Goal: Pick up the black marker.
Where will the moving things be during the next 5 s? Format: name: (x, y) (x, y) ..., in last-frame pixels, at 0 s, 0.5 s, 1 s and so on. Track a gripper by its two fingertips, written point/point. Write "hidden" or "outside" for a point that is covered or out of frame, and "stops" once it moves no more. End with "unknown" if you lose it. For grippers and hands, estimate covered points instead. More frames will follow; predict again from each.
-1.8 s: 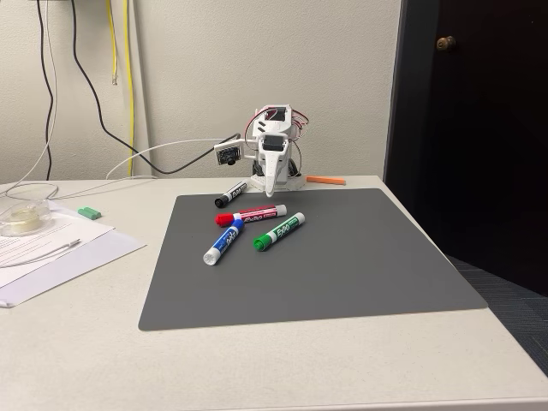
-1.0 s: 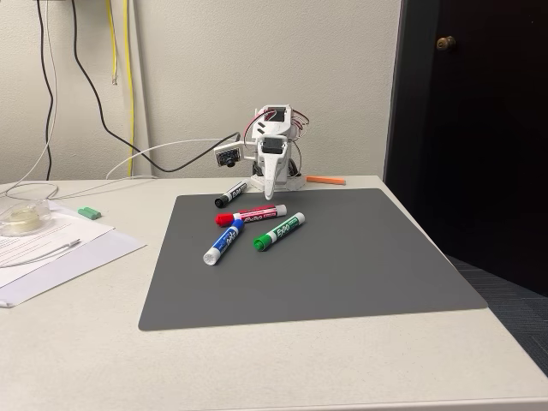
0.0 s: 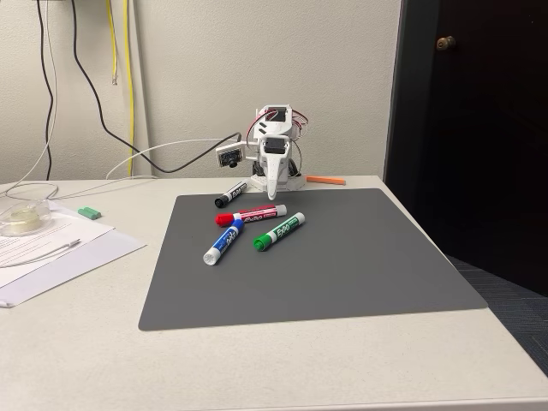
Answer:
white robot gripper: (271, 199)/(271, 195) (271, 199)/(271, 195) (271, 199)/(271, 195) (271, 199)/(271, 195) (268, 195)/(268, 191) (248, 176)/(250, 173) (232, 168)/(235, 166) (218, 168)/(221, 168) (204, 168)/(206, 170) (208, 177)/(212, 180) (210, 185)/(218, 187)

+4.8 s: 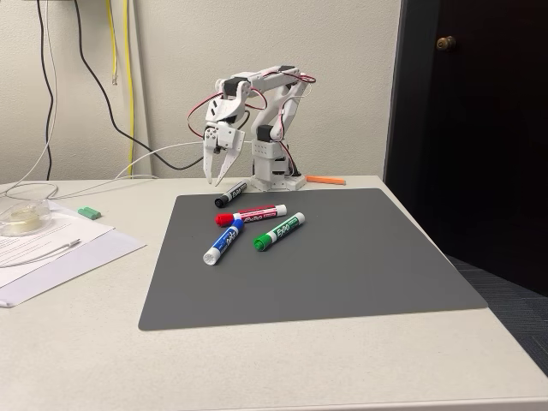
white robot gripper: (210, 183)/(215, 186) (211, 188)/(222, 189) (213, 193)/(228, 193) (214, 199)/(233, 199) (218, 203)/(236, 203) (229, 203)/(235, 204) (221, 203)/(236, 204) (217, 204)/(238, 203) (218, 203)/(239, 202) (220, 199)/(239, 200) (224, 199)/(239, 200)

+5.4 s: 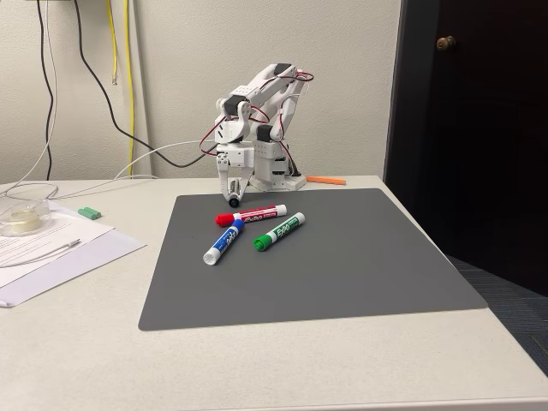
white robot gripper: (229, 200)/(239, 200) (229, 199)/(239, 199) (229, 198)/(240, 197) (229, 196)/(241, 196) (224, 194)/(242, 193) (219, 192)/(244, 190) (217, 192)/(244, 190) (221, 196)/(241, 195) (225, 199)/(238, 199) (227, 200)/(239, 200) (229, 188)/(241, 187)

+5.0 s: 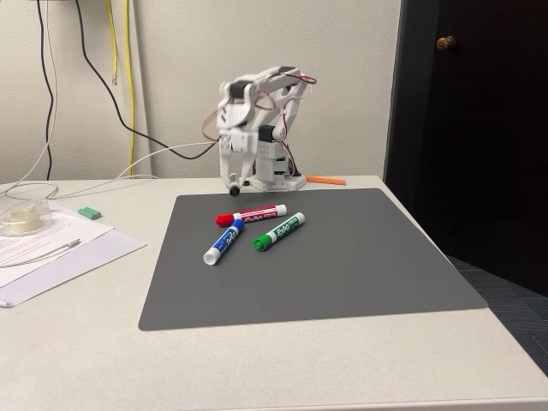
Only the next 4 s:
black marker: (234, 185) (245, 157) (258, 147) (266, 139) (278, 134) stops
white robot gripper: (229, 188)/(241, 187) (236, 158)/(251, 156) (250, 148)/(264, 145) (267, 137)/(273, 137) (289, 132)/(284, 135) stops

